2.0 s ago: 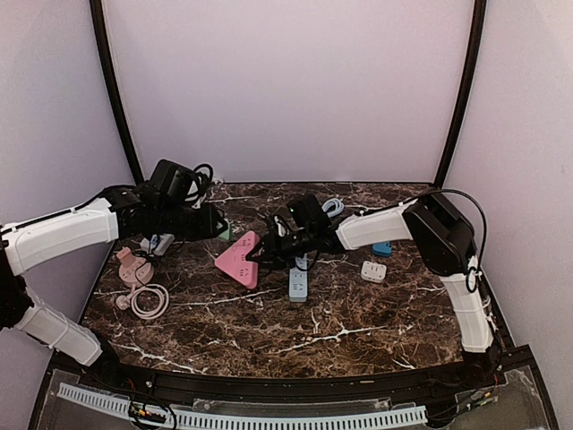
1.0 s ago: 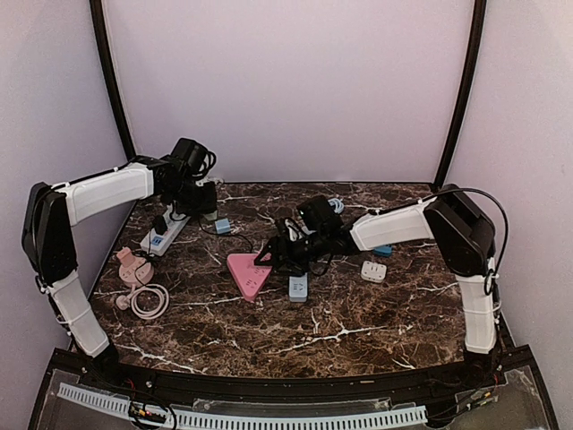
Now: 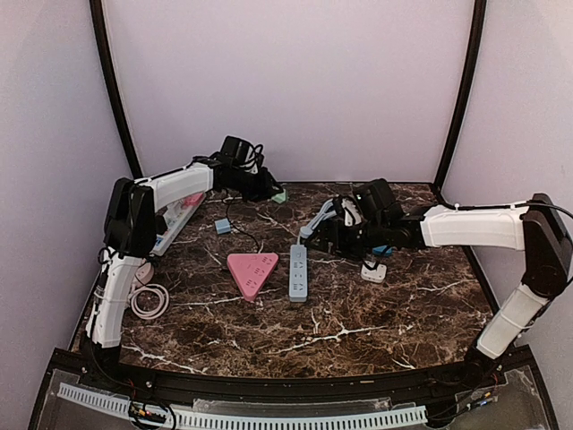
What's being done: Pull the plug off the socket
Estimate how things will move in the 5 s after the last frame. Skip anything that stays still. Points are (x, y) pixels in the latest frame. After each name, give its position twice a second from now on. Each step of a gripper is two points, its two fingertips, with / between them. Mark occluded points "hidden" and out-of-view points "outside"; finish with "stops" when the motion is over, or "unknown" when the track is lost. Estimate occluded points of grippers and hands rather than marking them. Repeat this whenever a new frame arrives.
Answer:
green plug: (279, 195) (271, 206) (268, 212) (269, 210) (279, 205) (285, 207) stops
round pink socket: (136, 271) (136, 271) (136, 271) (136, 271) (136, 271) (136, 271) (136, 271) (136, 271) (136, 272) (139, 274) (171, 283)
small peach plug: hidden hidden hidden hidden (125, 256) (125, 256) (125, 256) (125, 256) (126, 257) (131, 263) (162, 270)
robot's left gripper: (275, 195)/(281, 191) (268, 206)/(272, 202) (260, 214)/(269, 207) (243, 208)/(263, 199) (214, 205)/(237, 197) (176, 208)/(202, 199) (111, 243)/(133, 226) (108, 259)/(126, 241) (114, 262)/(129, 247) (124, 268)/(135, 258) (158, 276)/(170, 267)
robot's right gripper: (305, 244)/(330, 252) (305, 245)/(330, 253) (303, 245)/(328, 252) (302, 246)/(328, 253) (300, 249)/(325, 255) (300, 250)/(325, 254) (297, 253)/(322, 257) (294, 259)/(319, 263) (292, 258)/(315, 261) (288, 261)/(312, 265) (280, 259)/(303, 263)

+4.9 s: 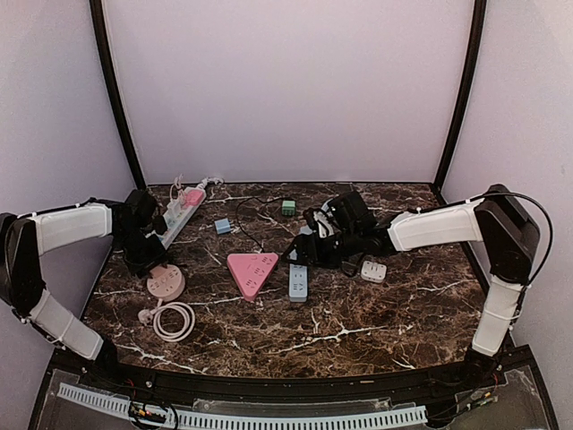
round pink socket: (166, 283) (209, 283) (219, 283) (218, 287) (206, 292) (198, 291) (194, 286) (194, 284) (194, 283) (200, 283) (201, 292)
small peach plug: (158, 271) (200, 268) (210, 268) (208, 272) (195, 278) (188, 277) (184, 273) (184, 271) (184, 269) (187, 263) (186, 251)
robot's left gripper: (153, 275)/(165, 267) (197, 274)/(210, 266) (206, 274)/(218, 265) (204, 279)/(215, 271) (191, 285)/(203, 277) (182, 284)/(195, 276) (178, 279)/(192, 271) (182, 280)/(196, 274) (179, 276)/(193, 268) (183, 276)/(197, 270) (170, 251)/(183, 243)
robot's right gripper: (282, 259)/(305, 263) (245, 264)/(267, 264) (224, 280)/(243, 280) (223, 280)/(230, 281) (212, 285)/(219, 286) (205, 283)/(211, 285) (202, 279)/(208, 280) (203, 279)/(210, 281) (203, 276)/(209, 278) (222, 267)/(229, 270) (209, 281)/(216, 284)

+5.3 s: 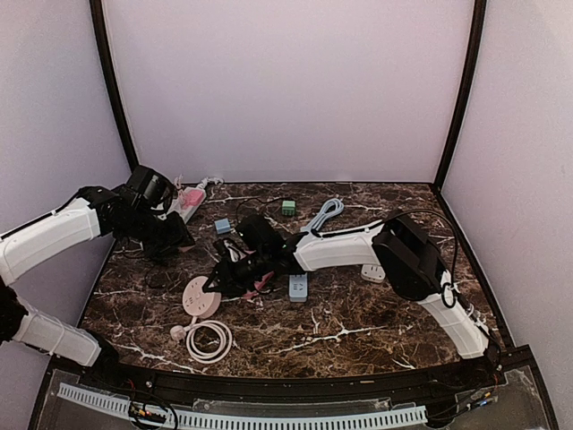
small peach plug: (185, 245) (189, 240) (198, 237) (216, 242) (222, 247) (220, 249) (217, 251) stops
robot's left gripper: (179, 250)/(192, 242) (184, 246)/(197, 238) (193, 241)/(204, 232) (218, 251)/(226, 239) (224, 254)/(231, 242) (216, 259)/(229, 241) (198, 246)/(216, 231) (153, 214)/(175, 206) (146, 218)/(163, 214) (154, 218)/(167, 216) (156, 220)/(166, 218)
robot's right gripper: (205, 290)/(214, 293) (206, 287)/(228, 290) (234, 258)/(261, 257) (273, 252)/(302, 251) (276, 254)/(305, 252) (276, 255)/(305, 253) (275, 259)/(304, 256) (274, 259)/(302, 256) (275, 263)/(303, 259) stops

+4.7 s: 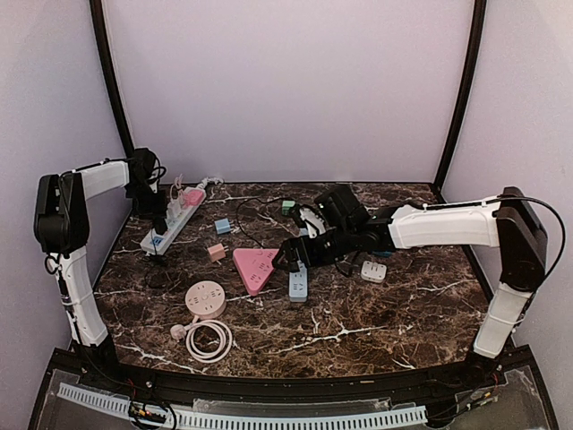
round pink socket: (205, 300) (205, 300) (205, 300) (205, 300) (208, 303) (220, 313) (221, 314) (227, 316) stops
long white power strip: (174, 221) (174, 221) (172, 224) (179, 236) (190, 251) (192, 262) (194, 267) (187, 267) (181, 261) stops
black plug: (159, 225) (159, 225) (162, 228) (171, 240) (182, 259) (185, 270) (186, 275) (184, 275) (177, 270) (172, 262) (140, 273)
white charger plug: (174, 208) (174, 208) (172, 210) (176, 219) (183, 236) (182, 247) (182, 251) (170, 252) (162, 247) (161, 249) (166, 255)
bright pink adapter plug: (192, 196) (192, 196) (185, 197) (188, 206) (189, 218) (188, 228) (187, 232) (168, 233) (157, 228) (157, 232) (158, 235)
robot's left gripper: (156, 219)/(166, 217) (157, 220)/(166, 218) (159, 223)/(167, 222) (169, 235)/(176, 233) (178, 254)/(185, 250) (179, 268)/(185, 263) (180, 274)/(185, 268) (177, 273)/(181, 267) (170, 268)/(175, 262) (164, 257)/(170, 250) (132, 270)/(139, 264)
robot's right gripper: (274, 264)/(301, 260) (271, 266)/(298, 262) (262, 260)/(288, 257) (243, 246)/(268, 246) (222, 244)/(246, 247) (198, 270)/(221, 271) (197, 276)/(211, 279) (193, 269)/(201, 272) (190, 261)/(197, 263) stops

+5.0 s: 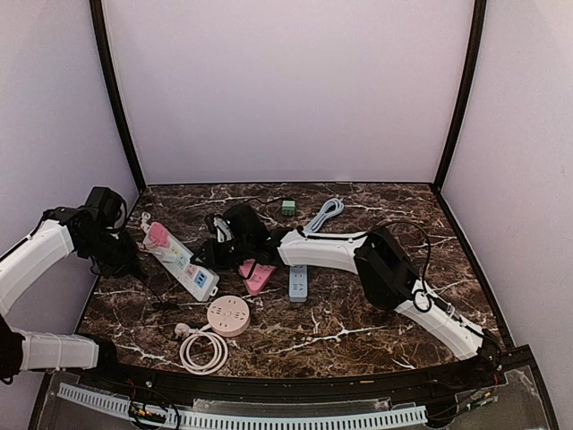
round pink socket: (228, 316) (228, 316) (229, 317) (230, 317) (230, 318) (231, 319) (232, 322) (234, 325) (235, 327) stops
long white power strip: (183, 263) (185, 266) (186, 267) (187, 267) (188, 268) (190, 269) (193, 270) (196, 270) (196, 270) (203, 270) (203, 270)
black plug: (139, 273) (138, 281) (141, 286) stops
white charger plug: (166, 255) (168, 258) (170, 259) (171, 260) (172, 261) (173, 262) (176, 262) (179, 264) (178, 263) (174, 260) (145, 246)
bright pink adapter plug: (158, 235) (159, 237) (159, 239) (160, 240) (160, 240) (161, 240) (165, 239) (169, 239) (167, 237) (178, 238) (179, 238)
robot's left gripper: (132, 270)/(139, 264) (130, 279)/(136, 273) (134, 286)/(142, 277) (128, 291)/(140, 274) (147, 273)/(158, 251) (164, 268)/(173, 252) (170, 262)/(174, 254) (173, 261)/(176, 253) (174, 262)/(176, 254) (169, 258)/(172, 250) (138, 242)/(144, 235)
robot's right gripper: (194, 262)/(201, 263) (197, 266)/(204, 267) (198, 267)/(205, 268) (199, 267)/(206, 268) (199, 268)/(206, 268) (200, 269)/(207, 269) (199, 272)/(209, 273) (197, 271)/(208, 273) (197, 273)/(204, 274) (204, 272)/(212, 273) (205, 271)/(213, 272)

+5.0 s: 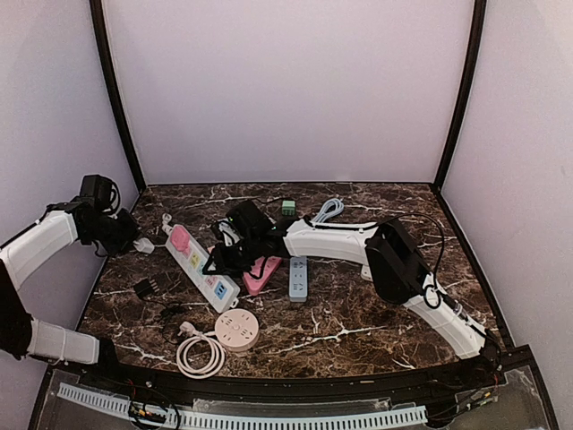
long white power strip: (203, 270) (204, 270) (204, 270) (204, 270) (205, 270) (206, 267) (209, 264) (210, 264) (215, 263) (214, 246) (211, 237)
white charger plug: (144, 245) (145, 254) (147, 256) (149, 259) (149, 262) stops
bright pink adapter plug: (179, 238) (179, 239) (179, 240) (179, 240) (180, 239) (178, 238) (178, 239) (179, 246) (181, 247) (178, 226) (173, 214)
robot's left gripper: (137, 243)/(143, 236) (139, 253)/(145, 247) (145, 254)/(150, 248) (136, 261)/(150, 244) (127, 255)/(144, 233) (146, 255)/(165, 232) (159, 249)/(180, 229) (161, 248)/(174, 236) (159, 249)/(170, 235) (164, 243)/(172, 220) (169, 223)/(172, 203)
robot's right gripper: (205, 272)/(213, 273) (206, 274)/(213, 275) (206, 275)/(214, 275) (206, 274)/(214, 275) (207, 274)/(215, 275) (209, 271)/(218, 270) (210, 271)/(219, 266) (213, 270)/(222, 265) (218, 270)/(226, 268) (217, 246)/(223, 249) (214, 238)/(219, 242)

